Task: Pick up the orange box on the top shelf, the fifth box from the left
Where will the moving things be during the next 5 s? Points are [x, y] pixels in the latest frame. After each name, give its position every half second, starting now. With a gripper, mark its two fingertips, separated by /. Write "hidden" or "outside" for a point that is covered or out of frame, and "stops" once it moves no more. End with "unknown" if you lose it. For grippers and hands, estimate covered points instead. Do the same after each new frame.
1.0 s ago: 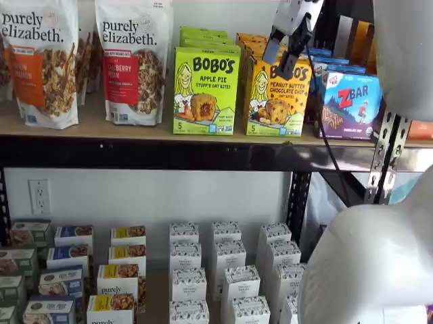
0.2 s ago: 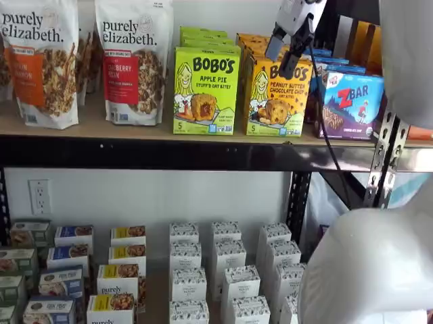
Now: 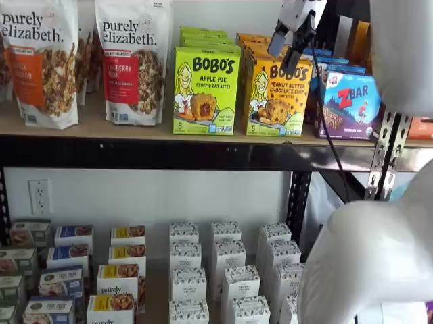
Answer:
robot gripper: [273, 54]/[288, 72] [277, 51]/[291, 68] [280, 50]/[294, 67] [286, 48]/[298, 67] [290, 50]/[303, 69] [290, 54]/[304, 73] [291, 57]/[304, 76] [292, 61]/[305, 80] [291, 63]/[304, 83] [290, 66]/[302, 86] [287, 68]/[299, 89]

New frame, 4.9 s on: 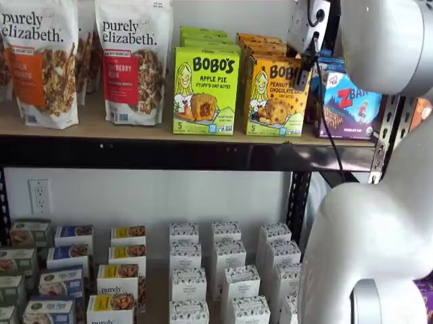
orange Bobo's peanut butter chocolate chip box: [277, 96] [277, 96] [277, 96] [277, 96] [277, 96] [278, 96] [278, 97] [279, 96] [280, 95] [282, 92] [286, 89]
robot gripper: [288, 68]/[300, 88] [286, 70]/[298, 90] [286, 70]/[298, 90] [287, 71]/[298, 90] [288, 74]/[297, 91] [289, 79]/[296, 91] [291, 83]/[295, 90] [291, 83]/[295, 90] [292, 82]/[296, 88] [295, 78]/[299, 84] [300, 75]/[304, 81]

